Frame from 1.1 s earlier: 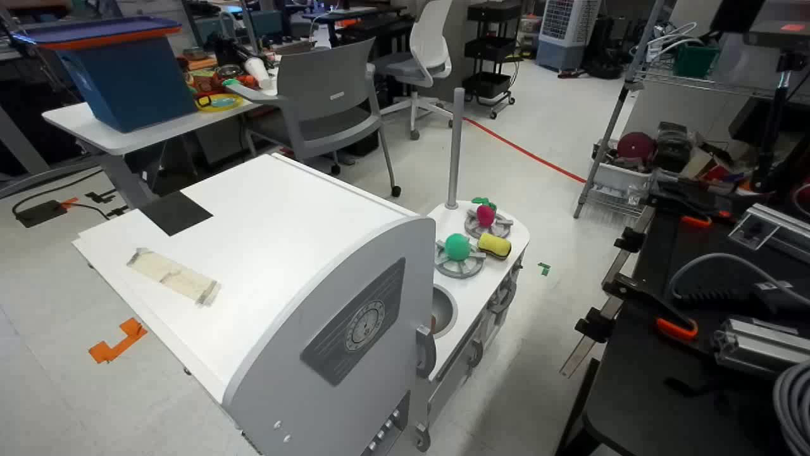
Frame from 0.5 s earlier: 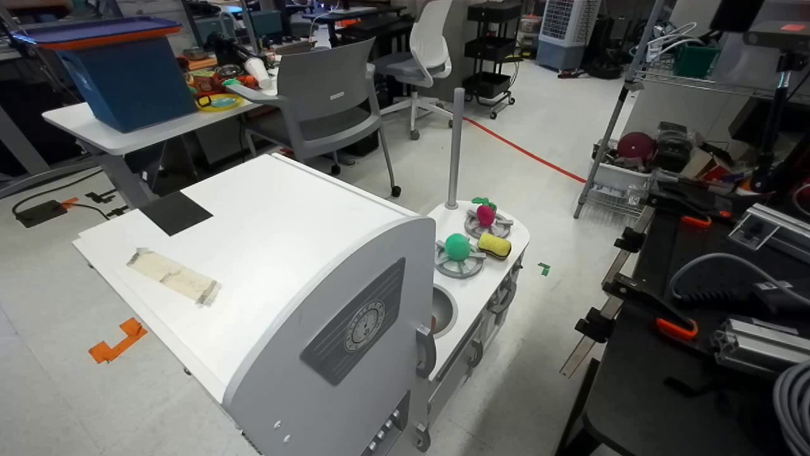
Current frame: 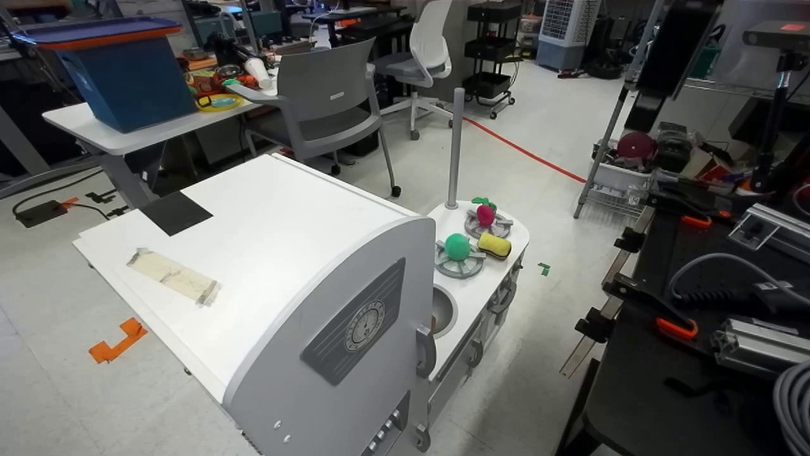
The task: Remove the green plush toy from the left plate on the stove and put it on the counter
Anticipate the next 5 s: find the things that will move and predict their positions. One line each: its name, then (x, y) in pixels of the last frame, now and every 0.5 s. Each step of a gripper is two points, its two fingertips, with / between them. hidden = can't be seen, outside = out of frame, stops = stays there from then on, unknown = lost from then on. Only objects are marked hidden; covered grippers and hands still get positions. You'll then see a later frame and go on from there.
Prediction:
green plush toy: (457, 247) (457, 247) (457, 247) (457, 247) (457, 247) (456, 249) (456, 251) (462, 255) (474, 270) (488, 292) (493, 305)
gripper: (657, 88)/(638, 123) (592, 175)/(569, 204) (540, 202)/(510, 223) (514, 234)/(484, 252) (489, 248)/(459, 263) (470, 243)/(440, 257) (463, 243)/(446, 251) (462, 250)/(454, 254) (484, 277)/(477, 282) (505, 307)/(497, 312) (494, 301)/(486, 307)

